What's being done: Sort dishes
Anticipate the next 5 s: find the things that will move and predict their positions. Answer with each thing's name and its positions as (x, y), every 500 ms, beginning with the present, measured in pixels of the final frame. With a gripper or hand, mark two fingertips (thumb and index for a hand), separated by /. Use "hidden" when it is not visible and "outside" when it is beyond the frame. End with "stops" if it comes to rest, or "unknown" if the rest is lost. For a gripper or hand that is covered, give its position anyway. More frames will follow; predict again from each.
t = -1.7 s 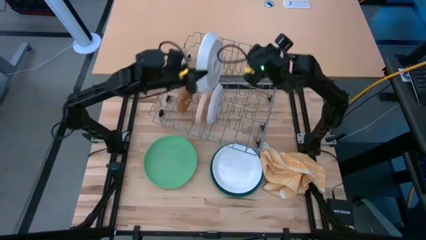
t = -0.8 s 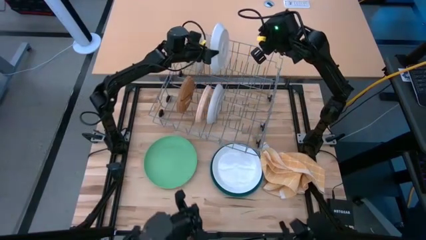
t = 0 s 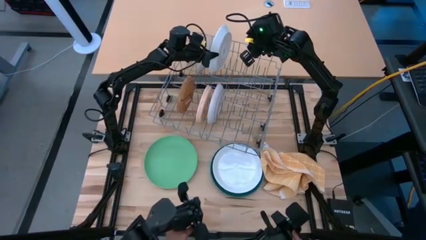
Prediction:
white plate: (220, 49) (219, 53) (218, 57) (217, 60) (217, 59) (217, 59) (216, 59) stops
hand on the left: (190, 229)/(180, 217) (194, 228)/(183, 215) (197, 227)/(187, 213) (201, 226)/(190, 210) (204, 222)/(193, 206) (204, 223)/(192, 206) (198, 219)/(186, 202) (194, 225)/(187, 205) (186, 220)/(179, 202) (176, 212)/(167, 195) (174, 209)/(164, 192)
robot's left gripper: (217, 53)/(217, 53) (217, 56)/(217, 56) (218, 57)/(218, 57) (219, 58)/(220, 59) (219, 52)/(222, 53) (219, 48)/(222, 49) (215, 37)/(218, 38) (221, 30)/(223, 32) (213, 23)/(215, 26) (203, 45)/(205, 51) (200, 56)/(201, 62)

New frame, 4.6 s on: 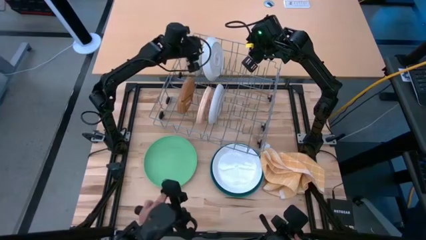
brown wooden plate: (186, 95) (182, 98) (179, 101) (175, 104) (173, 105) stops
robot's left gripper: (202, 46)/(203, 52) (200, 58)/(201, 63) (201, 55)/(201, 60) (197, 52)/(199, 58) (193, 50)/(195, 55) (191, 50)/(195, 53) (190, 40)/(194, 43) (185, 69)/(188, 73) (179, 124)/(180, 128) (215, 143)/(214, 149) (217, 155)/(214, 160)
robot's right gripper: (252, 52)/(256, 48) (251, 52)/(255, 48) (251, 52)/(255, 47) (251, 52)/(255, 47) (251, 52)/(255, 47) (251, 52)/(256, 48) (251, 52)/(256, 48) (251, 53)/(255, 49) (241, 66)/(243, 61) (241, 90)/(241, 85) (234, 117)/(235, 113)

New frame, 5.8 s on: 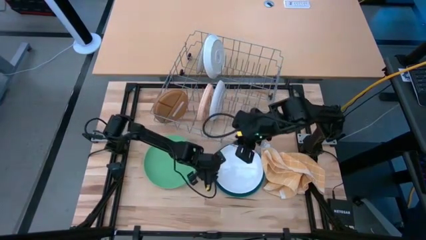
robot's left gripper: (217, 172)/(213, 175) (221, 172)/(217, 175) (221, 173)/(217, 176) (221, 173)/(216, 176) (221, 176)/(216, 178) (223, 176)/(218, 178) (223, 176)/(222, 177) (230, 180)/(230, 180) (232, 182)/(232, 182) (235, 181)/(235, 181) (236, 181)/(235, 181)
robot's right gripper: (234, 142)/(236, 137) (232, 147)/(234, 141) (234, 147)/(236, 141) (234, 147)/(236, 141) (234, 147)/(236, 141) (234, 147)/(236, 141) (234, 147)/(236, 141) (235, 153)/(237, 147) (246, 172)/(246, 165) (253, 188)/(253, 181) (257, 183)/(257, 177)

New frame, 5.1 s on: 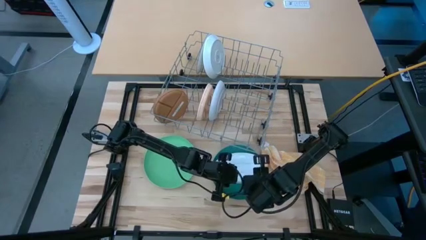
white plate: (241, 168) (241, 168) (239, 169) (238, 169) (237, 170) (237, 171) (238, 174) (238, 177) stops
robot's left gripper: (235, 181)/(235, 182) (235, 182)/(235, 182) (233, 183)/(233, 183) (232, 183)/(232, 183) (231, 182)/(231, 183) (231, 183)/(231, 183) (229, 181)/(227, 186) (229, 180)/(226, 191) (228, 185)/(226, 189) stops
robot's right gripper: (255, 182)/(255, 175) (250, 188)/(250, 182) (246, 187)/(245, 180) (245, 187)/(244, 181) (243, 188)/(242, 182) (242, 186)/(242, 184) (240, 188)/(240, 187) (236, 190)/(236, 189) (237, 189)/(237, 189) (238, 190)/(238, 190) (241, 196)/(241, 188)

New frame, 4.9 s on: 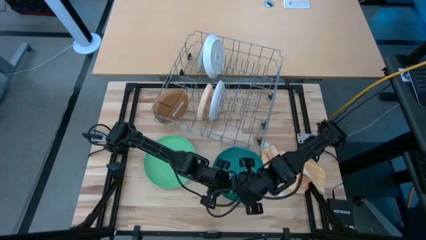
white plate: (238, 179) (240, 177) (242, 158) (244, 79) (229, 44) (224, 45) (225, 49) (226, 53) (226, 57) stops
hand on the left: outside outside outside outside outside (214, 225)/(202, 213) (215, 225)/(203, 213) (216, 224)/(204, 212) (218, 223)/(206, 211) (222, 221)/(208, 207) (218, 213)/(205, 200)
robot's left gripper: (228, 185)/(227, 188) (226, 182)/(226, 185) (230, 164)/(231, 166) (239, 89)/(240, 91) (229, 50)/(231, 51) (225, 50)/(226, 50) (225, 52)/(227, 52) (227, 57)/(229, 57) (226, 58)/(228, 59) (228, 51)/(231, 51) (227, 43)/(230, 44)
robot's right gripper: (239, 195)/(239, 189) (244, 180)/(244, 171) (261, 128)/(263, 120) (286, 83)/(292, 75) (305, 68)/(312, 60) (312, 63)/(319, 55) (312, 63)/(318, 56) stops

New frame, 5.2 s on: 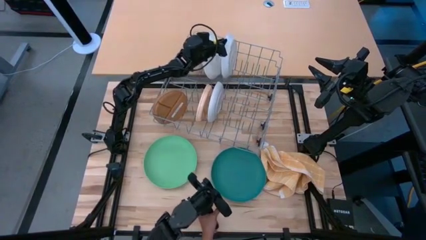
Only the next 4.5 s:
robot's left gripper: (225, 39)/(227, 39) (225, 32)/(227, 33) (236, 41)/(237, 44) (219, 118)/(218, 122) (176, 173)/(175, 177) (170, 191)/(169, 195) (162, 186)/(162, 190) (167, 182)/(166, 192) (169, 182)/(169, 192) (172, 189)/(172, 189)
robot's right gripper: (308, 66)/(315, 59) (308, 66)/(315, 59) (306, 69)/(312, 62) (291, 93)/(294, 84) (260, 126)/(263, 117) (240, 156)/(241, 147) stops

